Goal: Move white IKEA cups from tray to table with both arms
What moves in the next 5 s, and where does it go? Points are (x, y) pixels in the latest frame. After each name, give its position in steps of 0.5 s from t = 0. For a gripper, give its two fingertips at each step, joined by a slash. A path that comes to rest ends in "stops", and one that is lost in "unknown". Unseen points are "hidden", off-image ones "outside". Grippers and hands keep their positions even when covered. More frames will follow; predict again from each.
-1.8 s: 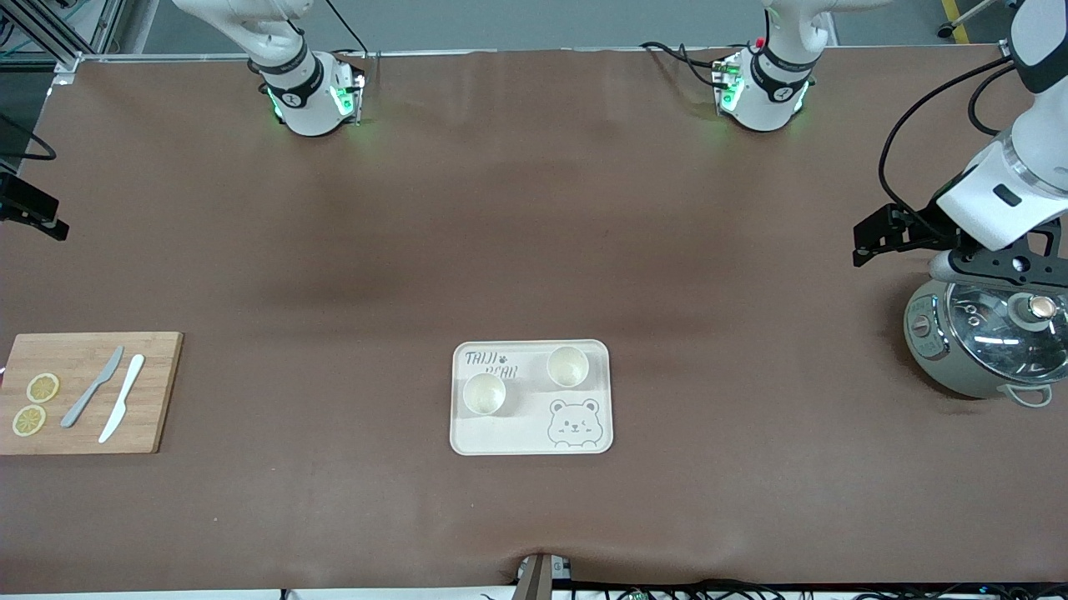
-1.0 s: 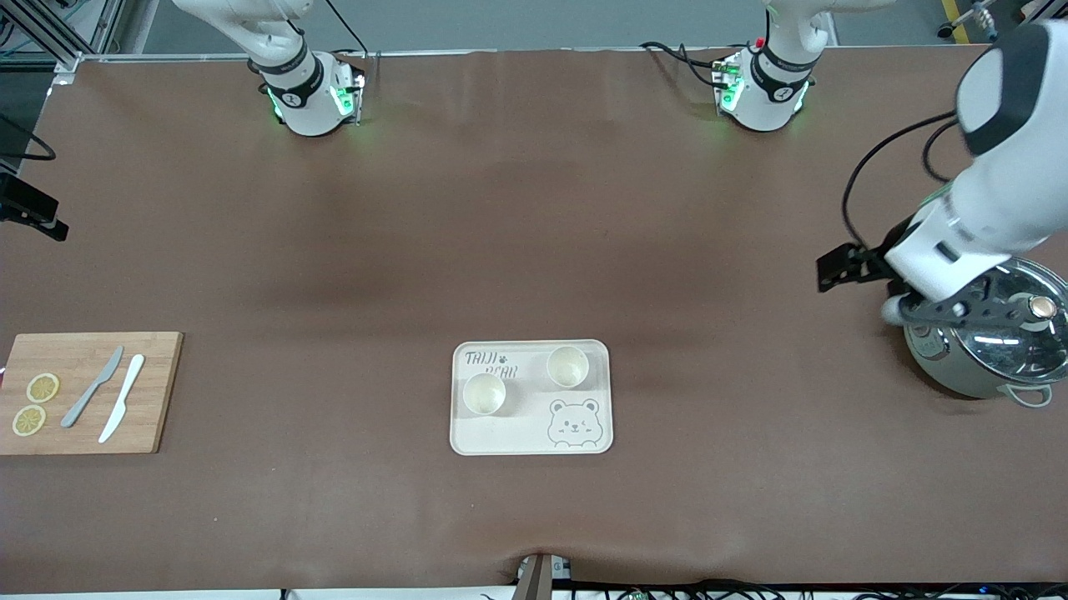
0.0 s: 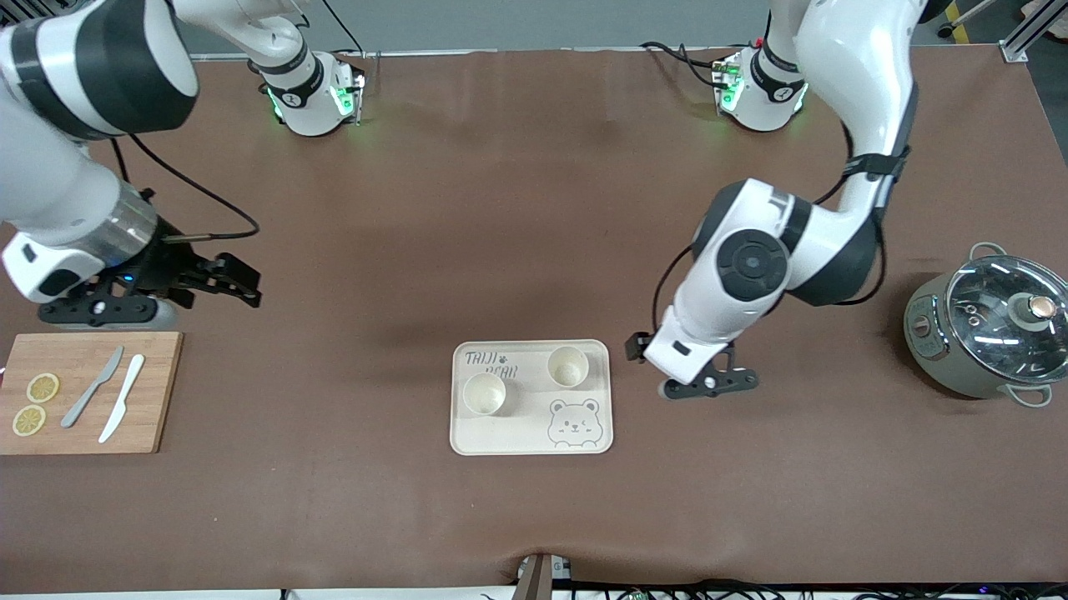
white cup: (567, 367) (567, 367) (567, 367) (567, 367) (567, 367) (567, 367) (578, 367) (616, 360) (703, 317) (758, 283) (783, 267)
robot's left gripper: (639, 357)/(692, 350) (586, 353)/(634, 343) (578, 360)/(624, 349) (572, 366)/(617, 355) (569, 365)/(613, 355) (582, 367)/(601, 361) (589, 366)/(591, 365) (634, 359)/(637, 358) (719, 319)/(722, 319) (790, 282)/(793, 282) (795, 274)/(797, 275)
robot's right gripper: (199, 302)/(260, 301) (323, 306)/(377, 315) (406, 320)/(458, 332) (425, 343)/(475, 355) (437, 367)/(485, 379) (435, 374)/(482, 384) (437, 376)/(482, 385) (441, 381)/(485, 390) (444, 382)/(485, 391) (462, 387)/(477, 390) (471, 389)/(472, 389)

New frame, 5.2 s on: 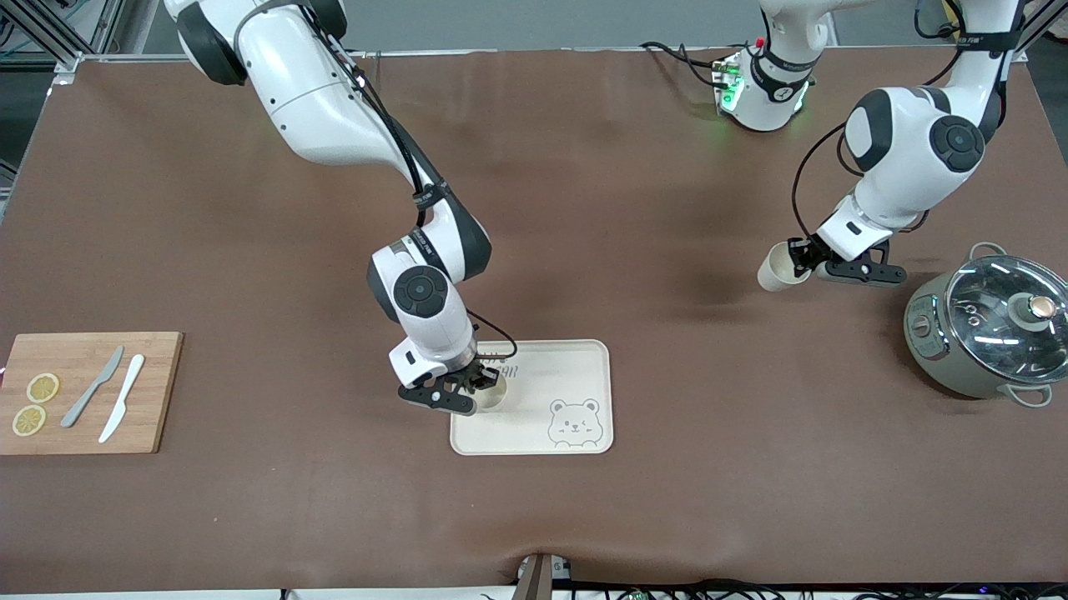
white cup: (486, 390) (475, 384) (393, 373) (272, 349) (206, 351) (230, 367) (245, 376) (259, 384) (269, 388) stops
white cup: (783, 267) (775, 283) (770, 292) stops
robot's left gripper: (797, 274)/(799, 274) (789, 290)/(791, 290) (781, 300)/(783, 300) (774, 299)/(790, 301) (764, 287)/(807, 295) (793, 286)/(842, 297) (890, 288)/(955, 293) (890, 266)/(959, 269) (905, 248)/(977, 252) (911, 247)/(984, 251) (906, 254)/(978, 262)
robot's right gripper: (472, 389)/(473, 389) (460, 381)/(461, 381) (377, 375)/(379, 375) (250, 354)/(252, 354) (183, 361)/(184, 361) (210, 376)/(211, 376) (228, 387)/(229, 386) (241, 393)/(242, 393) (252, 396)/(253, 396) (241, 401)/(261, 394) (196, 392)/(243, 377)

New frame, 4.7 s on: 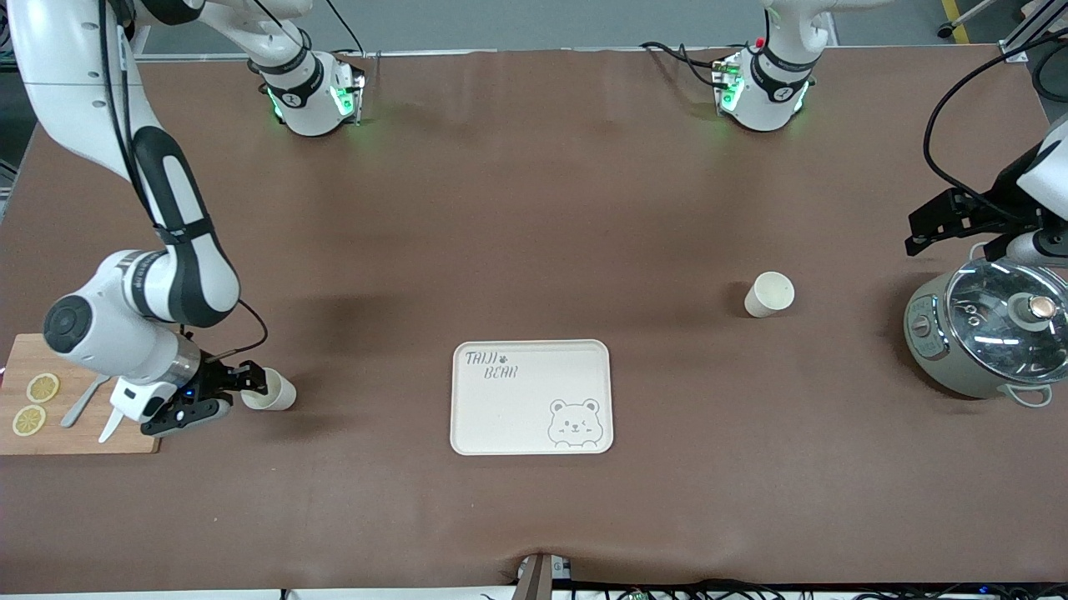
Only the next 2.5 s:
robot's right gripper: (233, 401)/(264, 391) (178, 377)/(227, 363) (130, 276)/(191, 269) (42, 199)/(109, 199) (54, 204)/(119, 207) (38, 204)/(104, 207)

